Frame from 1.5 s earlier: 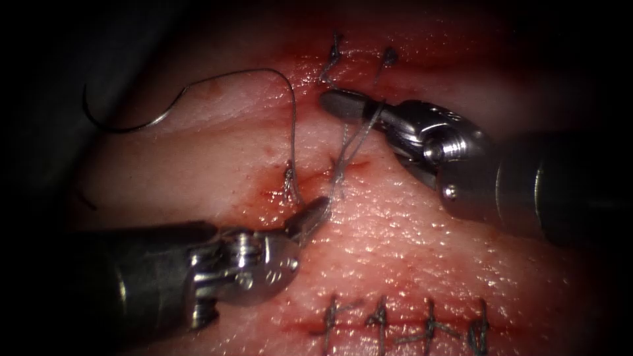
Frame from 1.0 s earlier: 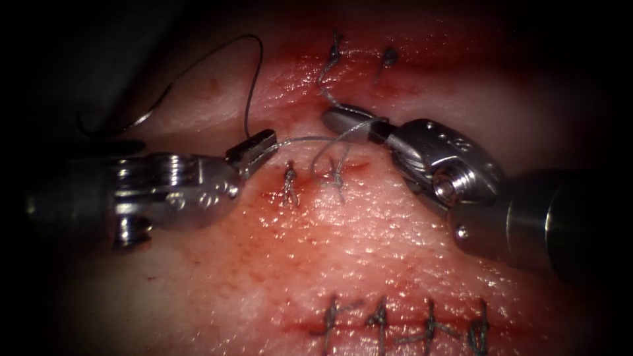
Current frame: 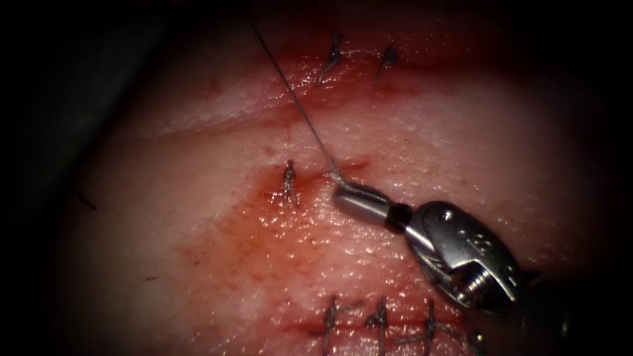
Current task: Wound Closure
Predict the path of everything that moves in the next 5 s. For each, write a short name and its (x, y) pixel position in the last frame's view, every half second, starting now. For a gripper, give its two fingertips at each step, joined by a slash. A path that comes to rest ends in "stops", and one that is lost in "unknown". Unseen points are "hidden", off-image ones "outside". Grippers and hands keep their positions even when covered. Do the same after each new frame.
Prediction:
dark suture thread: (304, 114) (305, 116) (306, 118) (307, 120) (312, 123) (316, 126) (319, 127) (319, 119) (317, 114) (315, 111) (375, 100)
short suture thread piece: (365, 190) (364, 198) (362, 206) (362, 211) (365, 205) (368, 199) (371, 194) stops
right gripper: (338, 187)/(333, 198) (340, 195)/(335, 206) (342, 204)/(337, 214) (343, 204)/(337, 217) (344, 171)/(332, 197) (345, 139)/(327, 178) (339, 112)/(317, 162) (308, 109)/(284, 158) (283, 105)/(259, 155) (272, 101)/(249, 145) (280, 99)/(264, 127)

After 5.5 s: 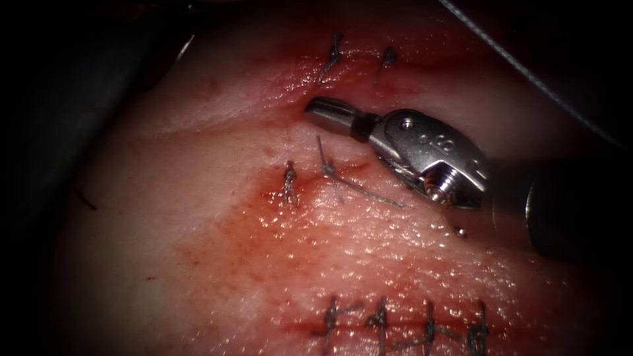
curved suture needle: (172, 61) hidden hidden hidden (238, 67) stops
dark suture thread: (530, 76) (524, 83) (517, 90) (511, 92) (505, 76) (506, 80) (507, 85) (508, 90) stops
short suture thread piece: (375, 195) (371, 201) (366, 207) (363, 211) (363, 210) (363, 210) (356, 209) (350, 208) (344, 203) (343, 201) (345, 208)
left gripper: outside outside outside (370, 7)/(408, 75) (300, 56)/(348, 162) (359, 151)/(376, 240) (361, 167)/(372, 227) (362, 184)/(368, 214) (361, 189)/(364, 201) (362, 186)/(365, 197) (369, 196)/(371, 206)
right gripper: (310, 101)/(306, 110) (331, 139)/(323, 158) (352, 176)/(340, 207) (378, 204)/(363, 248) (421, 191)/(407, 257) (439, 181)/(427, 248) (411, 176)/(405, 244) (384, 172)/(383, 240) (348, 163)/(353, 231) (303, 154)/(315, 219) (275, 154)/(289, 216)

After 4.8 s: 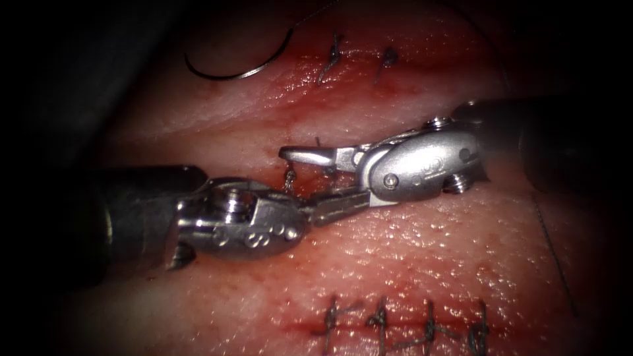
short suture thread piece: (345, 206) (345, 212) (344, 216) (341, 216) (332, 222) (267, 238) (202, 227) (178, 252) (163, 272) (183, 255) (218, 223)
left gripper: (368, 193)/(371, 203) (370, 201)/(372, 212) (370, 206)/(372, 219) (367, 206)/(369, 219) (362, 215)/(364, 228) (303, 239)/(305, 252) (228, 216)/(235, 247) (181, 207)/(203, 278) (160, 220)/(184, 295) (180, 206)/(204, 277) (213, 179)/(236, 244)
right gripper: (279, 153)/(294, 217) (268, 155)/(282, 215) (259, 157)/(272, 214) (258, 163)/(266, 208) (262, 166)/(262, 191) (316, 113)/(313, 188) (408, 57)/(395, 134) (394, 62)/(384, 141) (386, 67)/(375, 146) (338, 123)/(331, 176) (262, 211)/(262, 222)

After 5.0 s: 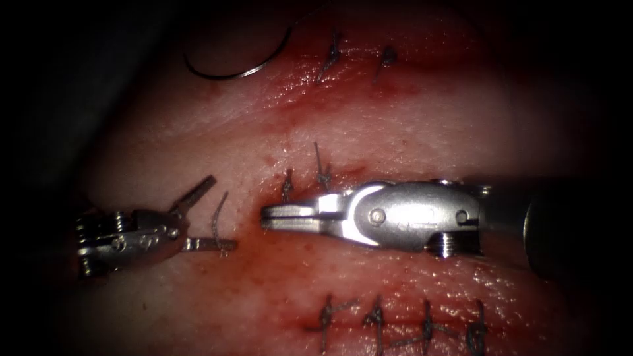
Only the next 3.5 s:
short suture thread piece: (218, 223) (208, 241) (199, 251) (199, 248) (198, 240) (194, 233) (189, 228) (188, 227)
left gripper: (213, 179)/(236, 244) (201, 191)/(227, 266) (198, 196)/(226, 274) (165, 207)/(194, 292) (105, 202)/(143, 298) (113, 154)/(157, 255) (181, 111)/(205, 215) (209, 113)/(219, 211)
right gripper: (262, 211)/(262, 222) (214, 217)/(214, 230) (191, 228)/(192, 239) (191, 231)/(191, 242) (232, 232)/(232, 243) (319, 202)/(323, 228) (407, 112)/(420, 177) (436, 91)/(448, 162)

